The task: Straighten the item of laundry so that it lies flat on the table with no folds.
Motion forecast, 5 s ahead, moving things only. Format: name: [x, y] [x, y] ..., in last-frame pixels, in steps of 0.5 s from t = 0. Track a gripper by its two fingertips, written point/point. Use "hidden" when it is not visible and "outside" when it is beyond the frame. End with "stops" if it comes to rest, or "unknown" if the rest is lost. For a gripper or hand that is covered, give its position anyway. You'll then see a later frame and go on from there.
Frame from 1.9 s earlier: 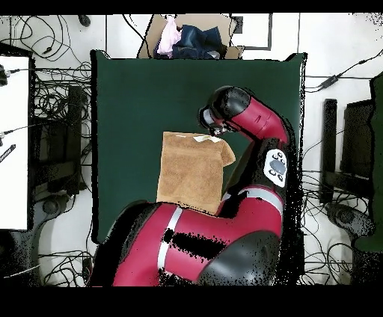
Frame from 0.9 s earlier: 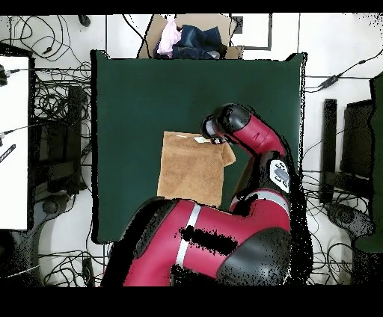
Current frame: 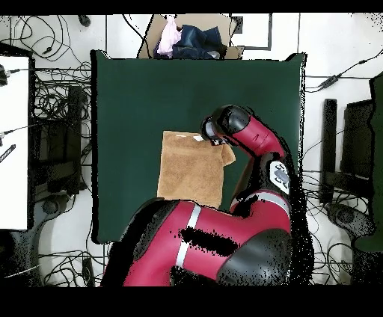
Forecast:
tan towel: [195, 173] [194, 173] [191, 173] [186, 172] [185, 172] [180, 170] [175, 168] [173, 166] [172, 166] [171, 165] [168, 163]
gripper: [211, 135]/[211, 135] [209, 135]/[209, 135] [199, 135]/[199, 135] [184, 138]/[184, 138] [180, 134]/[180, 134] [169, 132]/[169, 132] [150, 128]/[150, 128] [147, 129]/[147, 129] [146, 128]/[146, 128] [140, 129]/[140, 129] [133, 131]/[133, 131]

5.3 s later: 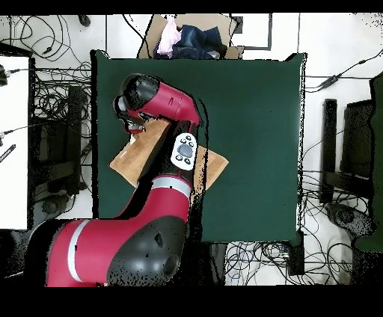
gripper: [133, 128]/[133, 128] [133, 127]/[133, 127] [130, 129]/[130, 129] [131, 130]/[131, 130] [139, 130]/[137, 141] [154, 134]/[151, 145] [173, 139]/[169, 149] [165, 143]/[163, 154] [157, 141]/[155, 152] [155, 148]/[153, 158] [154, 175]/[154, 186]

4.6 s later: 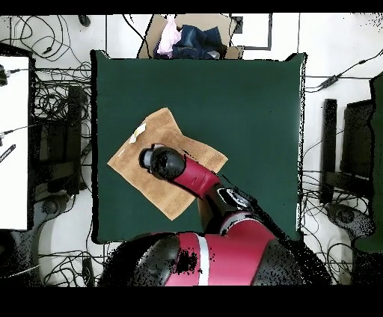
gripper: [154, 155]/[153, 165] [155, 179]/[154, 190] [157, 189]/[157, 199] [157, 189]/[157, 199] [161, 195]/[161, 205] [165, 201]/[165, 211] [158, 210]/[158, 221] [151, 221]/[151, 232] [149, 225]/[150, 236] [158, 221]/[159, 233] [162, 221]/[164, 233]

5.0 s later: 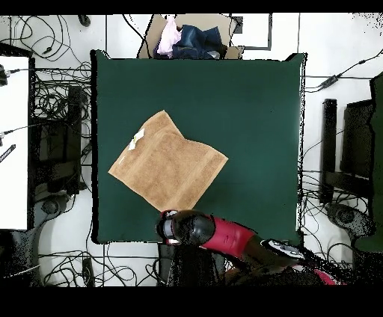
gripper: [162, 221]/[164, 233] [168, 218]/[169, 229] [174, 217]/[175, 228] [175, 215]/[177, 226] [177, 213]/[179, 224] [175, 214]/[177, 223] [176, 216]/[176, 216] [176, 216]/[176, 216] [176, 219]/[176, 219] [177, 231]/[177, 231] [174, 241]/[174, 241]

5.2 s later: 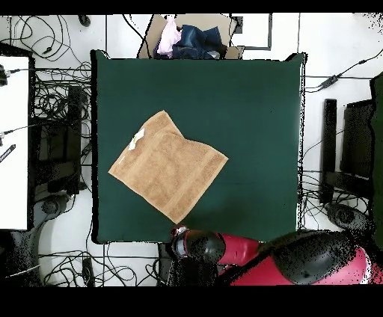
gripper: [171, 234]/[173, 244] [171, 227]/[175, 237] [172, 217]/[176, 228] [176, 214]/[180, 225] [181, 211]/[184, 221] [181, 211]/[184, 221] [181, 211]/[184, 221] [181, 212]/[184, 220] stops

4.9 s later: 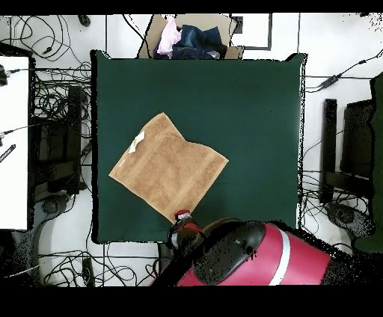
tan towel: [168, 169] [168, 169] [168, 169] [168, 169] [168, 169] [168, 169] [168, 169] [169, 170] [169, 173] [170, 176] [171, 177]
gripper: [182, 215]/[183, 219] [182, 215]/[182, 216] [182, 216]/[182, 216] [181, 216]/[181, 216] [182, 216]/[182, 216] [182, 216]/[182, 216] [182, 217]/[182, 217] [183, 217]/[183, 217] [183, 220]/[183, 220] [182, 224]/[182, 224] [182, 227]/[182, 227]

